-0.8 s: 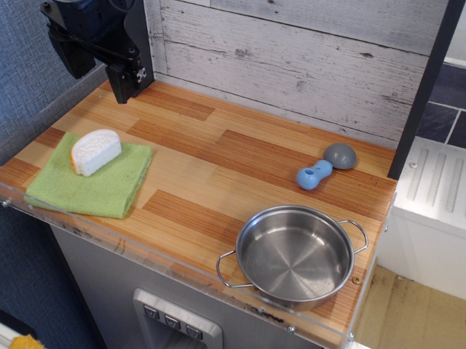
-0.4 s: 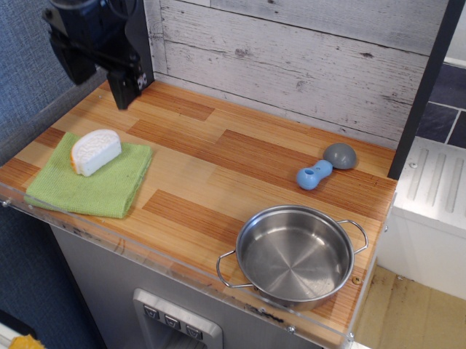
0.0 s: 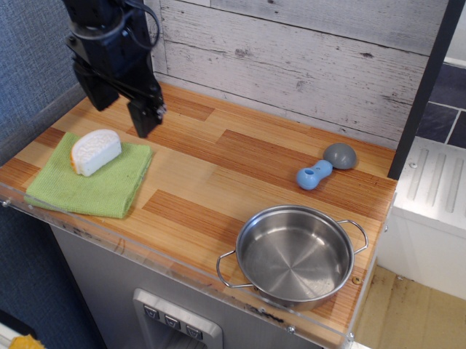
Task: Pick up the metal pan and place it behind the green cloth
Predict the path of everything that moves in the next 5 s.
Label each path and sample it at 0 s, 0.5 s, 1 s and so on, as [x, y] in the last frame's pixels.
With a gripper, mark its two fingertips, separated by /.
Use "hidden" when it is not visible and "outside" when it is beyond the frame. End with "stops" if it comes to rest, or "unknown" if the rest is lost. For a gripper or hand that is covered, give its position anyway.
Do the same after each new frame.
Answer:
metal pan: [294, 257] [294, 257] [294, 257] [293, 257] [293, 257] [289, 258] [293, 253] [268, 187] [243, 122] [225, 104] [210, 119]
black robot gripper: [101, 109]/[143, 136] [158, 150]/[199, 184] [198, 185]/[234, 220] [214, 209]/[242, 237] [229, 233]/[249, 254] [240, 234]/[249, 242] [246, 225]/[255, 233] [222, 163]/[231, 170] [198, 100]/[206, 107] [182, 85]/[191, 91] [173, 102]/[181, 108]

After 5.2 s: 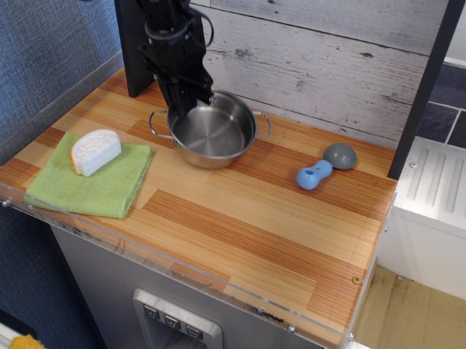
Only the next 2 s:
black robot gripper: [175, 111]/[183, 116] [179, 120]/[186, 125] [161, 126]/[179, 135] [155, 99]/[181, 113] [148, 72]/[183, 91]

